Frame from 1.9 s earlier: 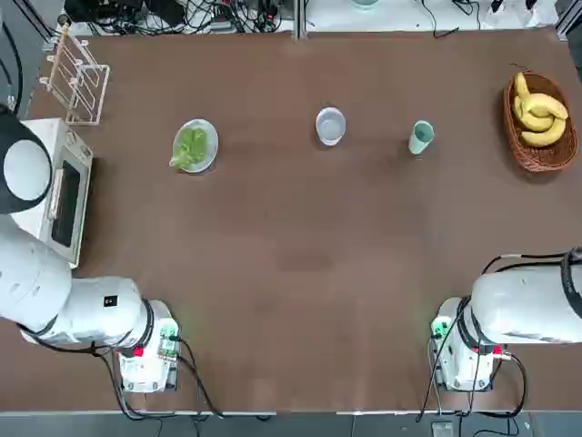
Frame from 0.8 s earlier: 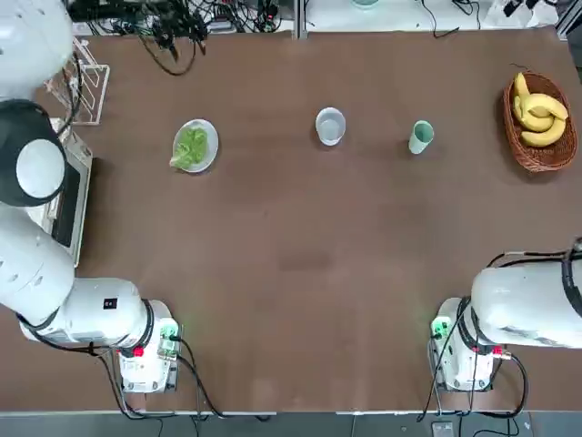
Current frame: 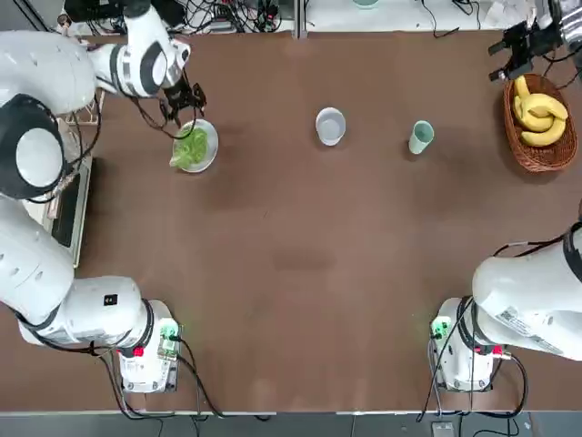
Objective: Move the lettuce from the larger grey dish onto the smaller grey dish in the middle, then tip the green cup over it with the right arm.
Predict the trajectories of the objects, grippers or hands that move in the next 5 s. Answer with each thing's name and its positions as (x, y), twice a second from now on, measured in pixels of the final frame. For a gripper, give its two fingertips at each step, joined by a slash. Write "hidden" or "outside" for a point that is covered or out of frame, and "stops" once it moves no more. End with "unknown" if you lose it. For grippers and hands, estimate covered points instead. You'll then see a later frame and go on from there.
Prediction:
green lettuce: (189, 148) (189, 148) (189, 148) (190, 147) (188, 145) (187, 117) (214, 99) (266, 108) (306, 113) (327, 114) (332, 116)
left gripper: (178, 125)/(203, 116) (174, 145)/(195, 134) (175, 152)/(194, 138) (179, 151)/(191, 142) (179, 148)/(188, 142) (180, 117)/(188, 112) (206, 97)/(214, 93) (257, 107)/(266, 102) (296, 113)/(304, 108) (316, 117)/(323, 111) (320, 122)/(327, 114)
right gripper: (490, 77)/(489, 50) (464, 118)/(462, 92) (452, 137)/(449, 109) (443, 138)/(442, 110) (439, 144)/(438, 115) (433, 146)/(433, 118) (427, 147)/(426, 118) (422, 146)/(423, 118) (418, 147)/(420, 118) (414, 148)/(417, 120) (410, 145)/(414, 122)

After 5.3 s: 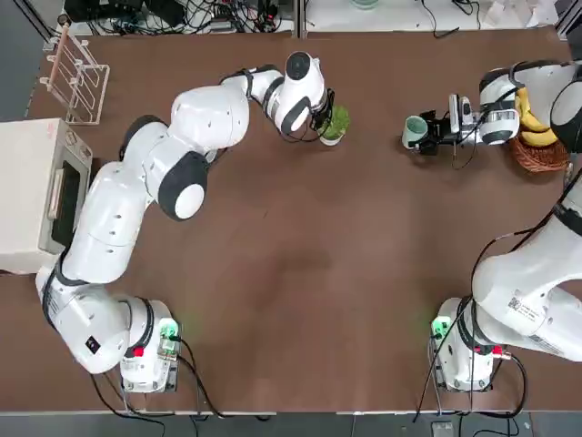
green cup: (415, 131) (408, 121) (399, 105) (387, 93) (379, 86) (371, 92) (362, 107) (359, 119) (358, 114) (356, 106) (355, 102)
left gripper: (322, 127)/(329, 118) (317, 126)/(328, 109) (311, 112)/(324, 87) (289, 90)/(306, 62) (244, 91)/(265, 64) (178, 74)/(206, 59) (118, 54)/(151, 49) (98, 36)/(132, 33) (94, 33)/(129, 30) stops
right gripper: (408, 144)/(413, 122) (402, 134)/(406, 112) (393, 118)/(397, 96) (382, 106)/(385, 85) (373, 98)/(377, 78) (365, 104)/(369, 84) (356, 118)/(360, 98) (353, 131)/(358, 111) (351, 125)/(356, 106) (348, 115)/(353, 98) (348, 110)/(354, 95)

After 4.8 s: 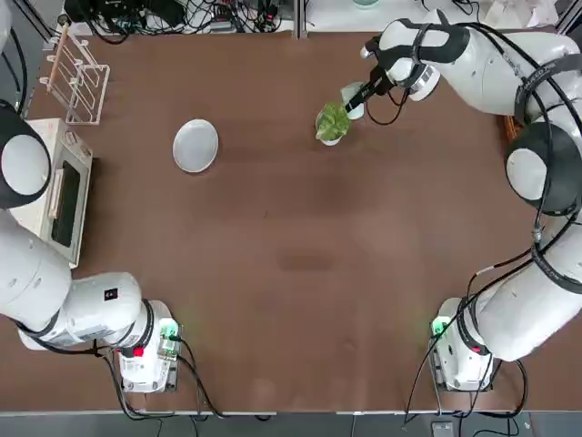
green cup: (353, 100) (359, 106) (355, 111) (351, 115) (350, 114) (347, 117) (346, 117) stops
right gripper: (346, 109)/(351, 93) (351, 111)/(358, 98) (347, 116)/(358, 106) (343, 118)/(357, 111) (341, 116)/(358, 112) (338, 117)/(356, 117) (336, 117)/(356, 117) (336, 116)/(355, 118) stops

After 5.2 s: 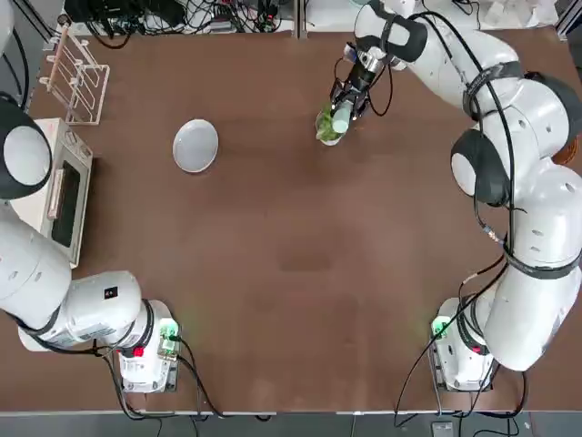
green cup: (342, 116) (348, 105) (366, 88) (399, 93) (403, 108) (407, 114) (414, 117) (420, 125) (425, 132) (430, 138) (431, 138)
right gripper: (331, 114)/(351, 119) (338, 105)/(357, 107) (358, 92)/(373, 85) (396, 104)/(400, 85) (400, 121)/(403, 100) (403, 128)/(407, 105) (408, 132)/(414, 108) (414, 139)/(419, 115) (420, 146)/(425, 122) (427, 151)/(431, 126) (439, 143)/(441, 116)

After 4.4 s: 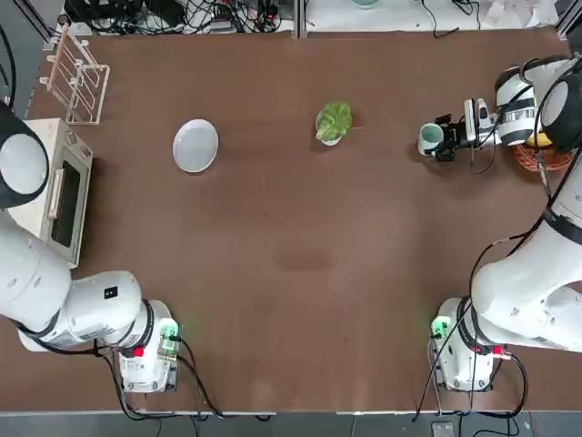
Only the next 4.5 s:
right gripper: (425, 152)/(429, 127) (436, 144)/(439, 118) (448, 137)/(449, 108) (460, 129)/(458, 98) (450, 91)/(455, 65) (445, 68)/(453, 45) outside outside outside (495, 1)/(530, 5)

